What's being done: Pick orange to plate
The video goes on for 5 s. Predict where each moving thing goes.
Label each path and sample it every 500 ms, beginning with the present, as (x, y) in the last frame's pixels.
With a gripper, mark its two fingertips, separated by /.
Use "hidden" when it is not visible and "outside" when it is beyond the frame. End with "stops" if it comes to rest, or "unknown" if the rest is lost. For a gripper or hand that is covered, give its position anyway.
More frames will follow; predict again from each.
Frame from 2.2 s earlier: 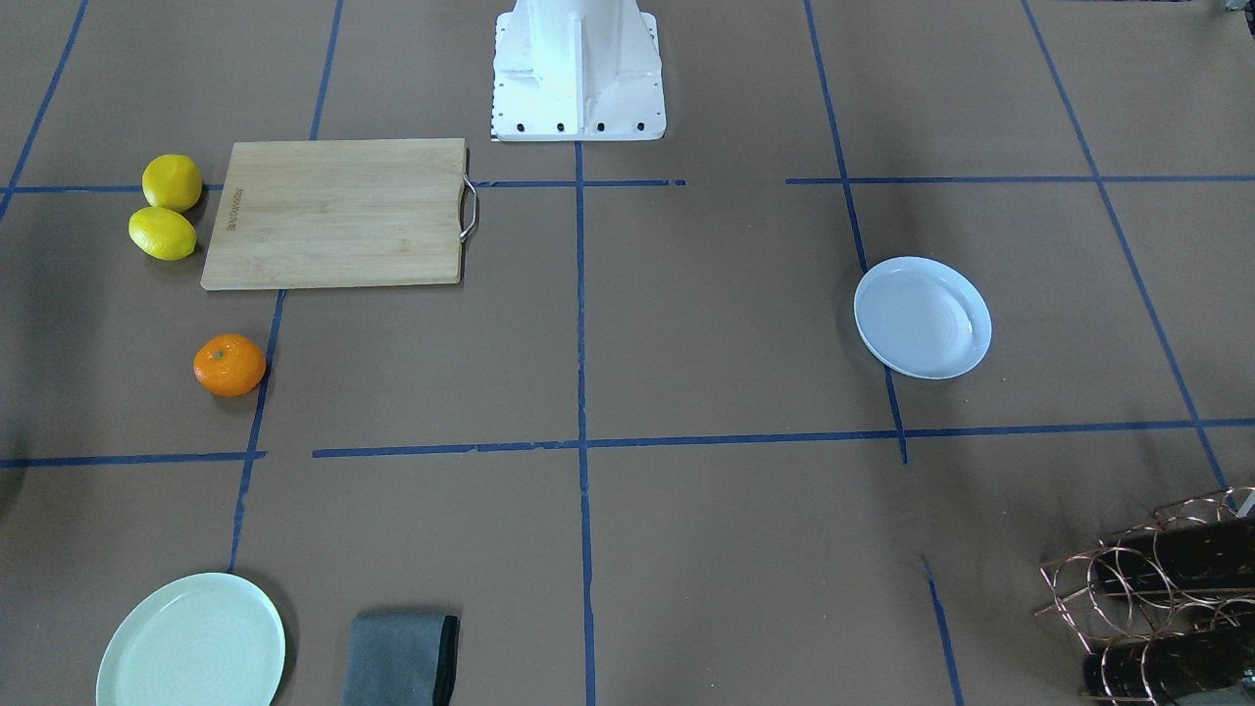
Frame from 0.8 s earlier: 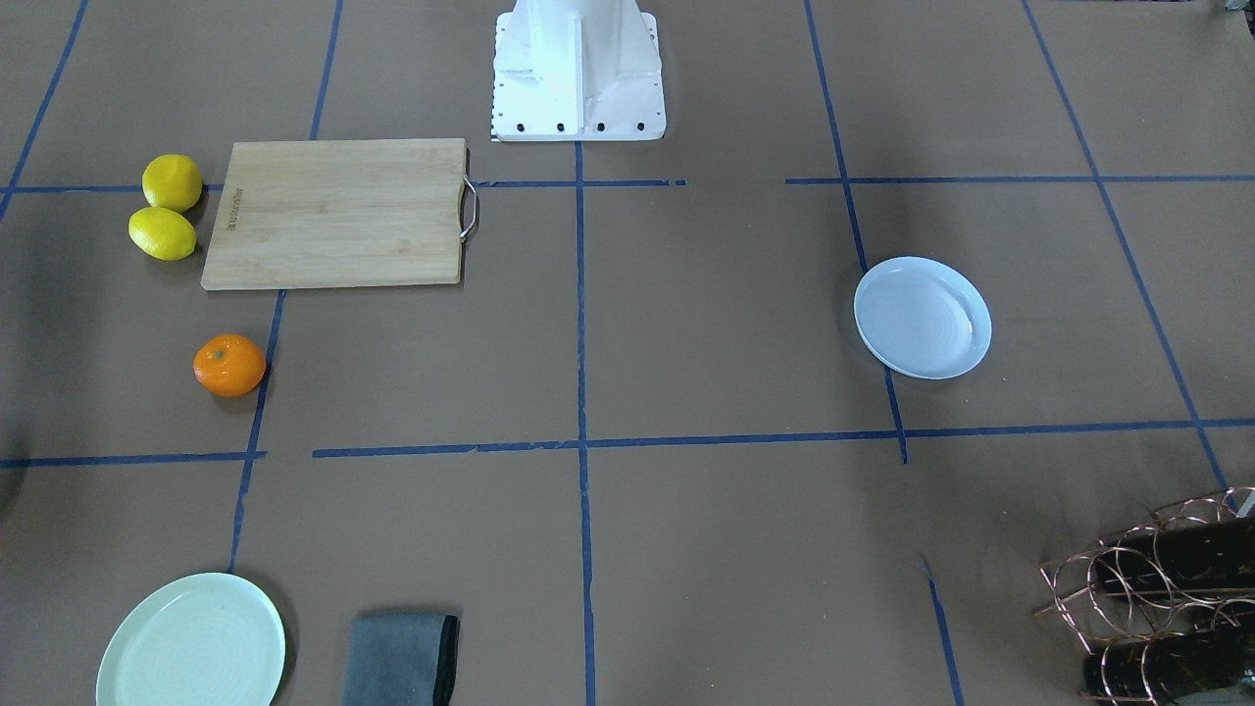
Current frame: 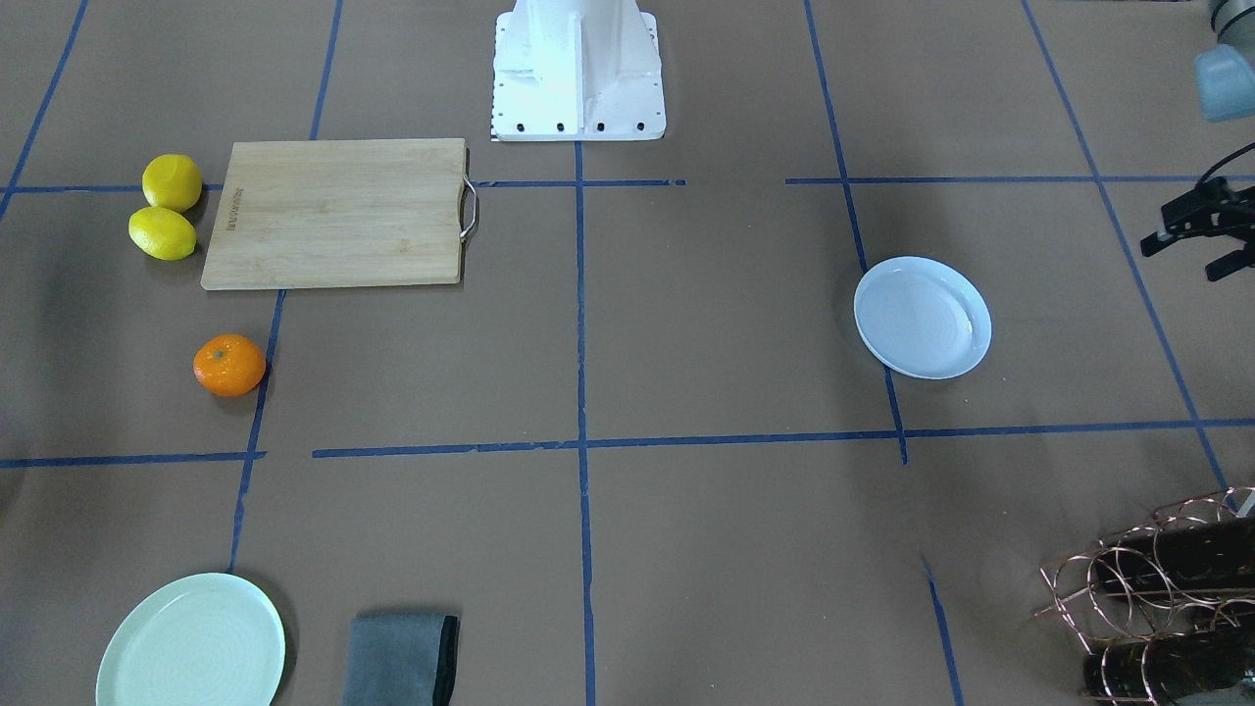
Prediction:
pale blue plate: (922, 318) (922, 318) (922, 318) (917, 318) (886, 317) (806, 316) (608, 307) (575, 306) stops
robot's left gripper: (1135, 286)/(1077, 270) (1034, 300)/(979, 295) (1004, 316)/(957, 312) (983, 322)/(953, 320) (962, 320)/(961, 320) (854, 317)/(852, 316) (657, 301)/(655, 301) (626, 304)/(625, 304) (638, 301)/(637, 301) (648, 301)/(630, 299) (682, 289)/(623, 280)
robot's right gripper: outside outside outside outside outside outside outside outside outside outside (9, 364)/outside

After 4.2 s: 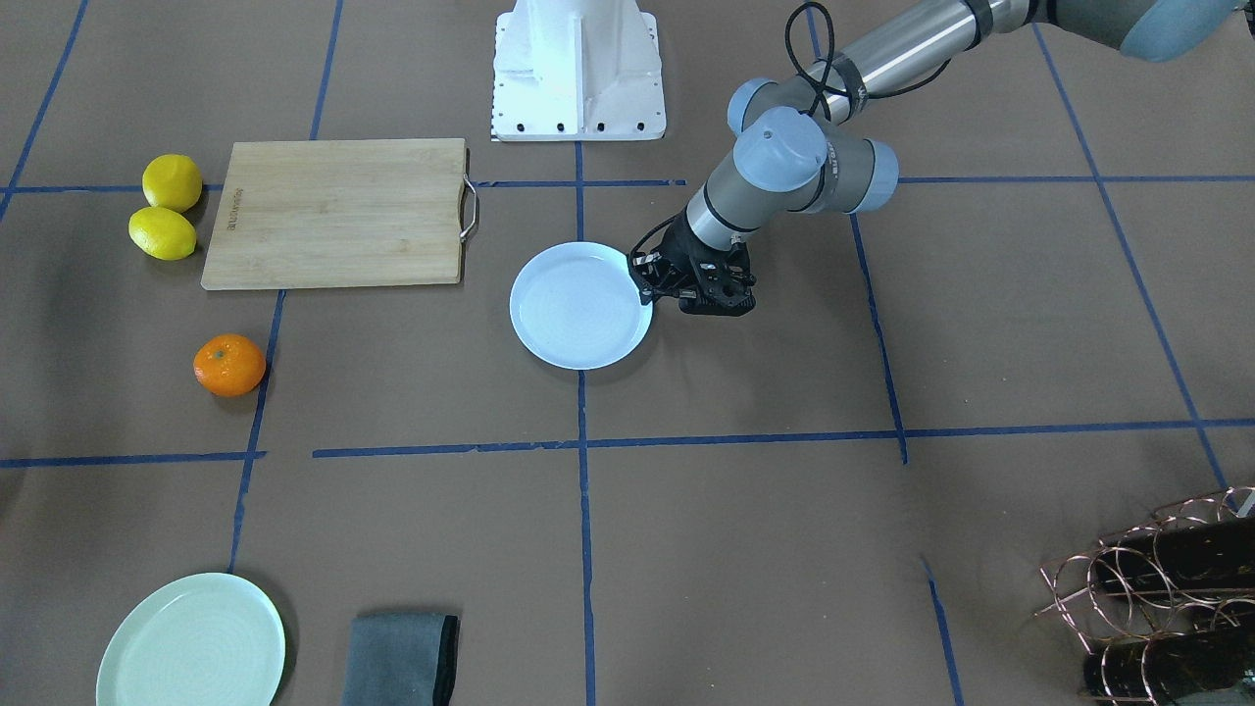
orange: (229, 365) (229, 365) (229, 365) (231, 365) (233, 365) (233, 365) (233, 365) (233, 365) (332, 343) (433, 320) (521, 302)
robot's left gripper: (641, 302)/(640, 301) (662, 298)/(621, 293) (693, 289)/(633, 280) (717, 294)/(658, 285) (732, 295)/(674, 287) (732, 293)/(673, 284) (734, 292)/(675, 284) (736, 292)/(677, 283) (736, 287)/(678, 277) (831, 267)/(770, 246) (969, 274)/(901, 251)
robot's right gripper: outside outside (84, 373)/(0, 391) (251, 346)/(178, 354) (278, 341)/(205, 346) (256, 353)/(182, 356) (262, 360)/(188, 362) (272, 363)/(198, 365) (278, 363)/(217, 366) (416, 343)/(356, 346) (557, 303)/(502, 304)

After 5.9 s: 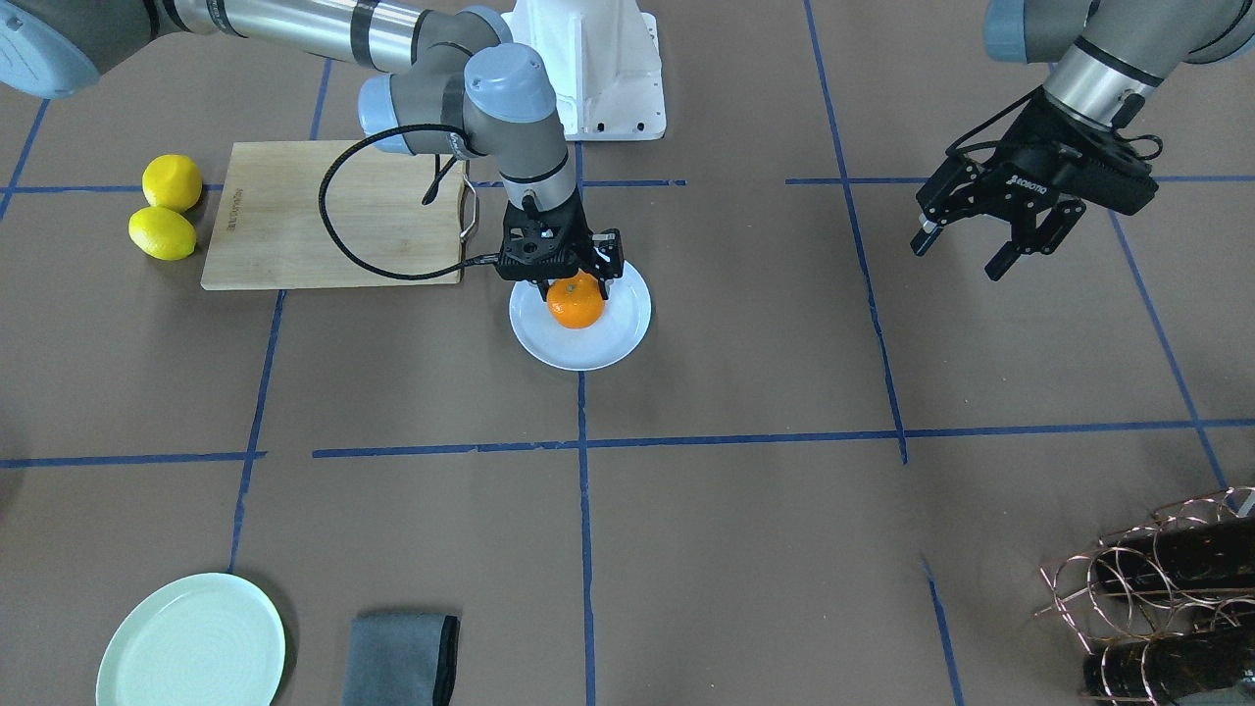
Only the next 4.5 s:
robot's left gripper: (986, 276)/(918, 253) (988, 277)/(920, 255) (1004, 277)/(935, 255) (1173, 282)/(1093, 256) outside outside outside outside stops
robot's right gripper: (604, 301)/(551, 302) (616, 299)/(550, 301) (539, 257)/(467, 262) (256, 268)/(176, 274) outside outside outside outside stops

